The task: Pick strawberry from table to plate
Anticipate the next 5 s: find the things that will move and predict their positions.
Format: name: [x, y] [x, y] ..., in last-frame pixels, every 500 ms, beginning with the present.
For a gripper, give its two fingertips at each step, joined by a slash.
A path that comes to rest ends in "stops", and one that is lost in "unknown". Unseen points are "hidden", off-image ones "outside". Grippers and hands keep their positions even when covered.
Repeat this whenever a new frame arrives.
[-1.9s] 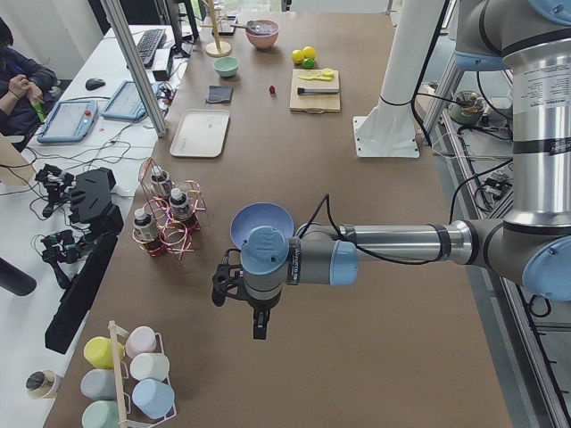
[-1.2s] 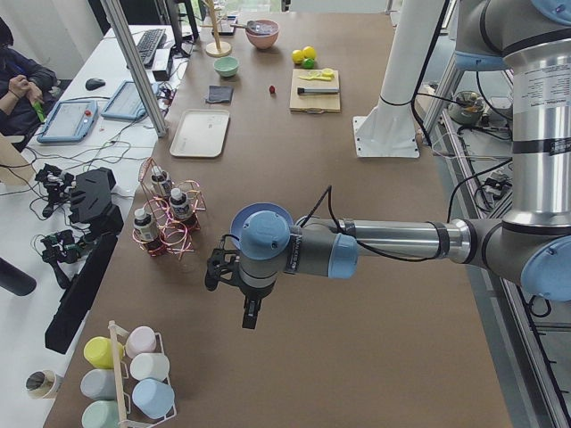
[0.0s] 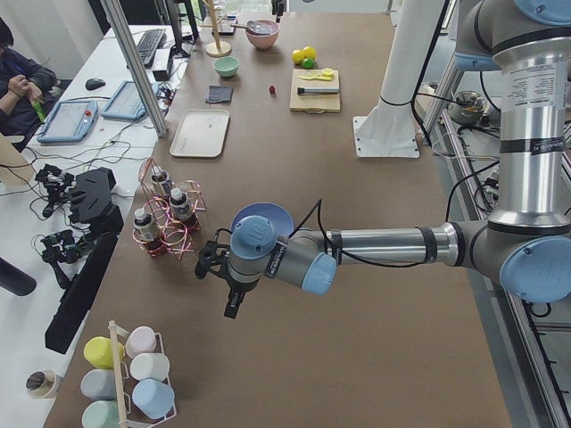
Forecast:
blue plate: [262, 226] [262, 226] [262, 226] [262, 226] [262, 226] [262, 226] [263, 222] [263, 217] [260, 175] [261, 149] [263, 139]
robot's left gripper: [232, 310]/[243, 279] [238, 297]/[245, 269] [244, 279]/[250, 253] [248, 272]/[254, 249] [249, 270]/[255, 248] [253, 265]/[259, 247] [255, 261]/[259, 250] [255, 247]/[255, 246] [256, 206]/[256, 205] [255, 167]/[255, 167] [266, 157]/[266, 157]
robot's right gripper: [279, 24]/[275, 16] [272, 41]/[270, 34] [272, 49]/[269, 42] stops

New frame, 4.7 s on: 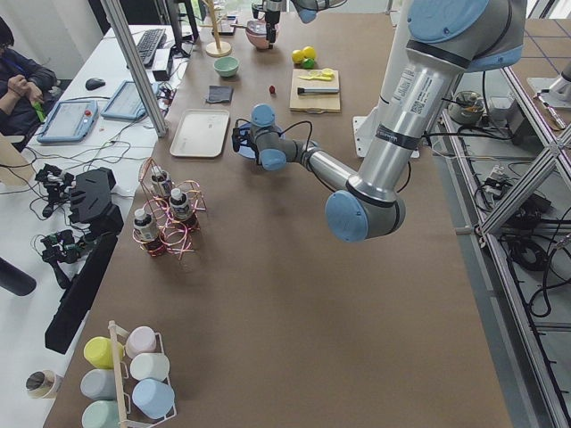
blue plate: [261, 141] [265, 138] [268, 135] stops
robot's left gripper: [258, 162]/[258, 161] [270, 154]/[270, 154] [272, 153]/[272, 148] [262, 170]/[262, 152] [244, 216]/[249, 194] [232, 279]/[244, 251] [233, 305]/[246, 275] stops
robot's right gripper: [271, 50]/[269, 42] [271, 50]/[269, 42] [271, 51]/[269, 43] [270, 59]/[269, 51] [271, 72]/[270, 64] [270, 84]/[271, 75] [271, 94]/[272, 84] [271, 95]/[271, 85] stops

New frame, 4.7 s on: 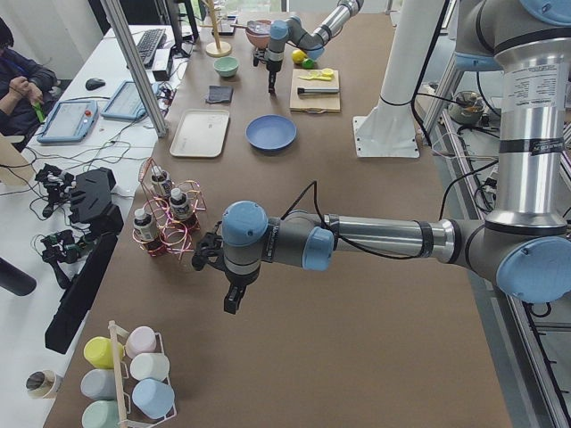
red strawberry: [272, 89] [272, 99] [271, 108] [271, 119] [271, 128] stops
robot's left gripper: [235, 307]/[248, 276] [235, 306]/[248, 276] [237, 309]/[249, 278] [240, 310]/[252, 279] [243, 312]/[255, 281] [243, 313]/[255, 281] [243, 313]/[255, 281] stops
robot's right gripper: [271, 94]/[272, 89] [271, 93]/[271, 89] [268, 101]/[269, 98] [271, 122]/[273, 119] [270, 131]/[271, 128] [270, 133]/[271, 130] [270, 134]/[272, 129] [267, 132]/[272, 121] [251, 103]/[255, 94] [247, 57]/[248, 49] [261, 24]/[259, 16]

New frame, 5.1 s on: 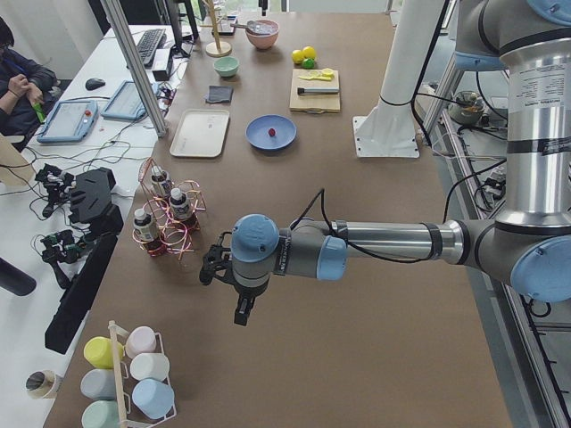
robot's left gripper: [244, 317]/[255, 284] [247, 320]/[257, 287] [248, 323]/[258, 289] [251, 328]/[260, 295] [258, 337]/[266, 302] [259, 338]/[267, 304] stops
robot's right gripper: [264, 19]/[261, 11] [277, 6]/outside [280, 5]/outside stops

